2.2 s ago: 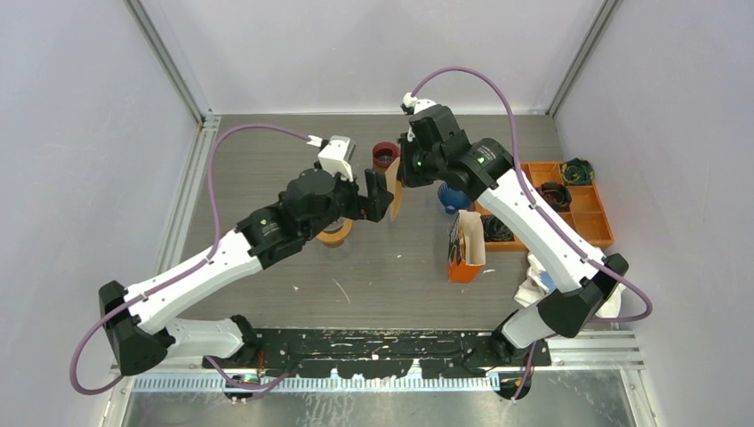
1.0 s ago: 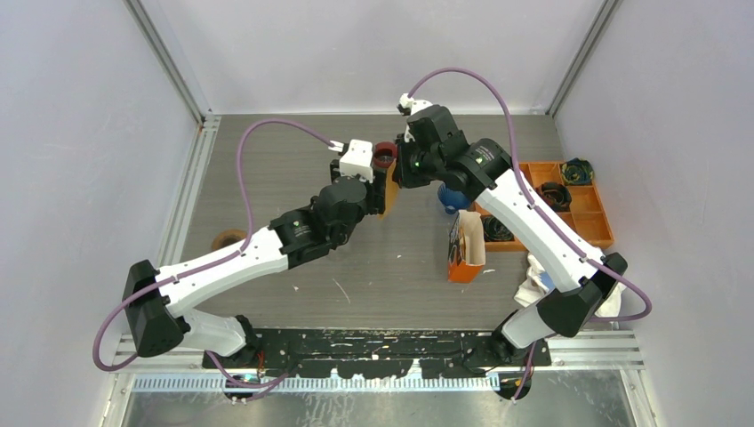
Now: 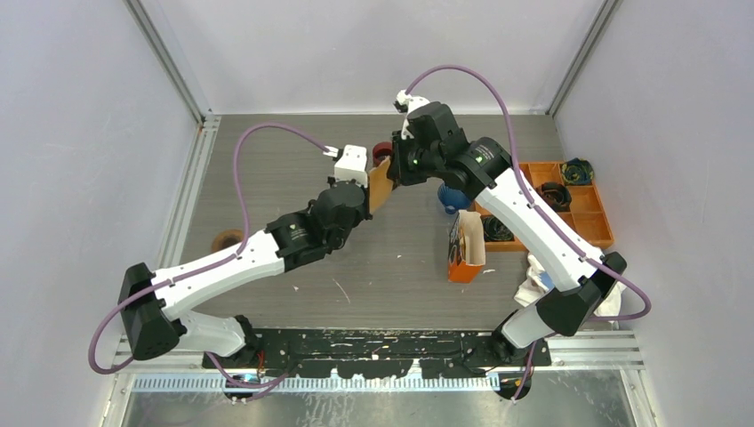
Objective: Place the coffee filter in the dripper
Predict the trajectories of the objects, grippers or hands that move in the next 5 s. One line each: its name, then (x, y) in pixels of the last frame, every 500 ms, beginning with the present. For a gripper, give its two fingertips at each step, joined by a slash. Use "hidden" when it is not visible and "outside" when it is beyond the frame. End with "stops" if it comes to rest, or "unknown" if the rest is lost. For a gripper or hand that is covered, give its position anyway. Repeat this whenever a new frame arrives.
brown paper coffee filter: (379, 186) (370, 176) (368, 179) (360, 182) (349, 185) (343, 191) (336, 198) (331, 203) stops
robot's left gripper: (366, 187)/(367, 187) (361, 178)/(362, 178) (354, 186)/(355, 186) (342, 184)/(343, 184) (330, 193)/(333, 192) (321, 203)/(331, 201) (307, 205)/(323, 200) (295, 209)/(311, 205) (288, 210)/(308, 205) stops
robot's right gripper: (388, 174)/(391, 174) (373, 172)/(386, 168) (374, 177)/(387, 173) (380, 172)/(380, 172) (372, 171)/(372, 171) (358, 179)/(358, 179) (348, 192)/(349, 192) (347, 196)/(348, 196) (344, 198)/(344, 198) (344, 204)/(344, 204) (342, 205)/(348, 202)

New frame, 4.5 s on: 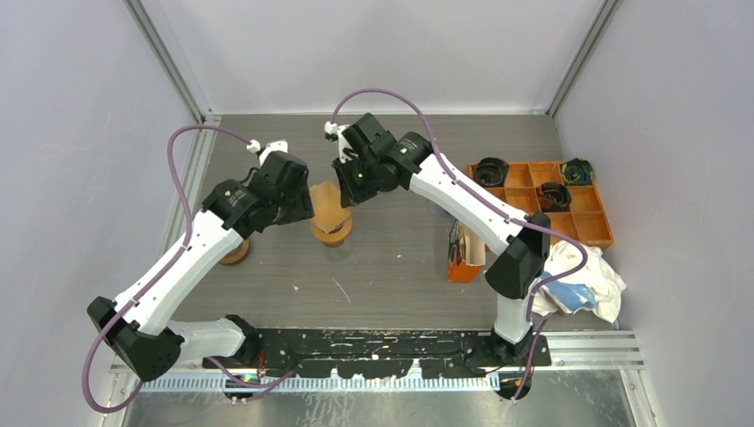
robot's left gripper: (289, 212)/(309, 208) (290, 215)/(310, 211) (289, 219)/(310, 215) (288, 221)/(312, 216) (285, 217)/(319, 207) (291, 216)/(324, 207) (289, 224)/(322, 215) (290, 223)/(323, 213) (287, 219)/(321, 208) (287, 223)/(321, 212) (287, 228)/(320, 218)
robot's right gripper: (344, 204)/(344, 204) (342, 205)/(348, 202) (343, 206)/(354, 201) (343, 211)/(354, 205) (342, 210)/(354, 203) (342, 211)/(355, 204) (342, 211)/(355, 204) (338, 202)/(355, 193) (337, 203)/(355, 192) (341, 211)/(359, 200) (341, 212)/(359, 201)

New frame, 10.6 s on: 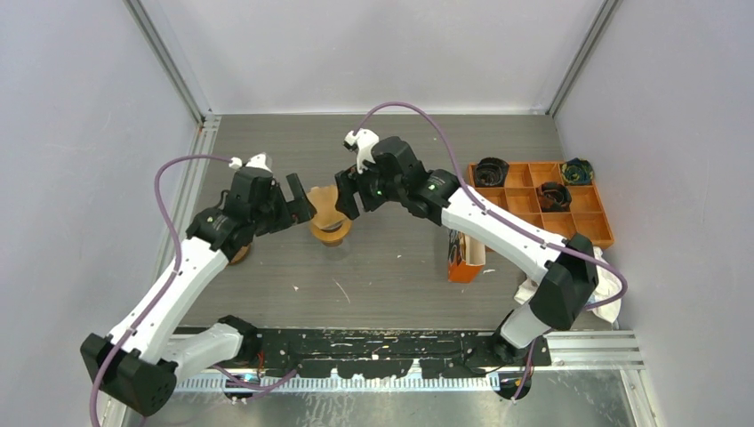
robot's left gripper: (280, 220)/(313, 209) (279, 226)/(310, 219) (287, 251)/(315, 244) (275, 222)/(305, 213) (283, 213)/(316, 205) (280, 216)/(314, 209) (278, 221)/(313, 214) stops
robot's right gripper: (337, 206)/(360, 191) (349, 212)/(376, 190) (368, 221)/(395, 198) (351, 204)/(379, 182) (339, 199)/(368, 180) (338, 206)/(365, 188) stops

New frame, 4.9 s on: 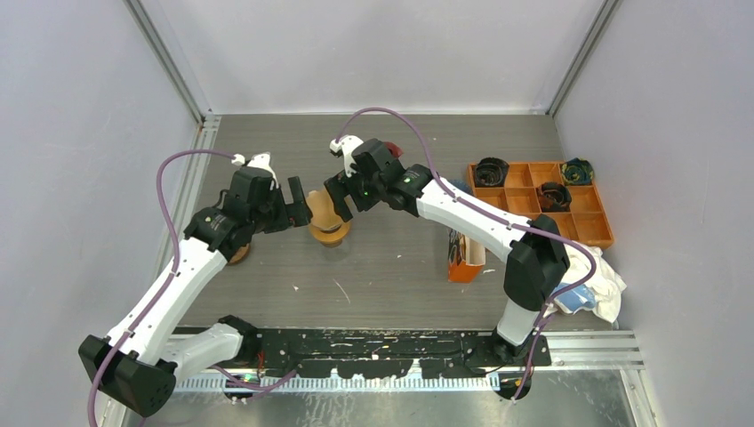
brown paper coffee filter: (324, 210) (324, 210) (324, 209) (324, 208) (325, 208) (325, 208) (325, 208) (319, 198) (312, 188) stops
glass dripper with wooden collar: (331, 229) (331, 229) (331, 229) (331, 229) (331, 229) (331, 229) (331, 229) (324, 220) (318, 210) stops
robot's left gripper: (275, 219)/(310, 212) (275, 219)/(310, 212) (275, 220)/(310, 212) (275, 218)/(310, 210) (262, 212)/(298, 203) (234, 201)/(275, 195) (215, 207)/(255, 197) (209, 208)/(249, 197) stops
robot's right gripper: (337, 210)/(363, 191) (336, 212)/(361, 192) (333, 206)/(359, 185) (335, 201)/(360, 179) (351, 214)/(376, 190) (358, 240)/(379, 218) (345, 246)/(361, 227) (333, 237)/(345, 223) (317, 221)/(332, 206) (328, 226)/(345, 209) (351, 198)/(374, 182)

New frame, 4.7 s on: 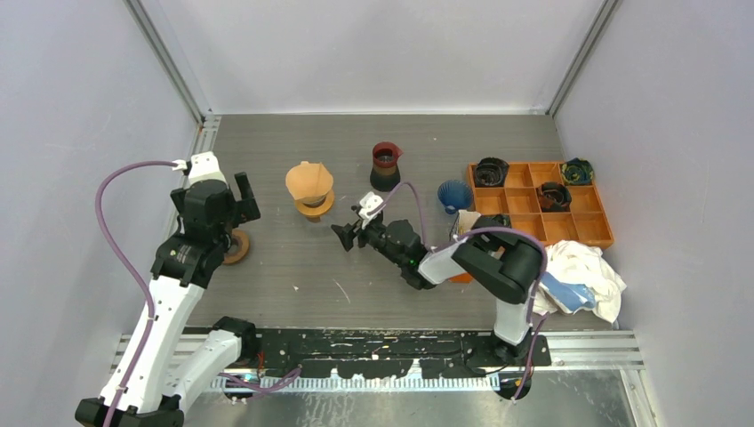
dark carafe with red rim: (385, 166) (385, 166) (385, 166) (385, 166) (385, 168) (383, 173) (387, 184) (384, 208) (381, 226) stops
robot's right gripper: (333, 224)/(352, 206) (365, 183)/(389, 170) (384, 150)/(408, 143) (390, 153)/(412, 150) (390, 155)/(404, 155) (393, 158)/(400, 158) (395, 169)/(401, 168) (392, 193)/(399, 192) (387, 213)/(394, 210) (385, 213)/(396, 208) (390, 204)/(414, 194)

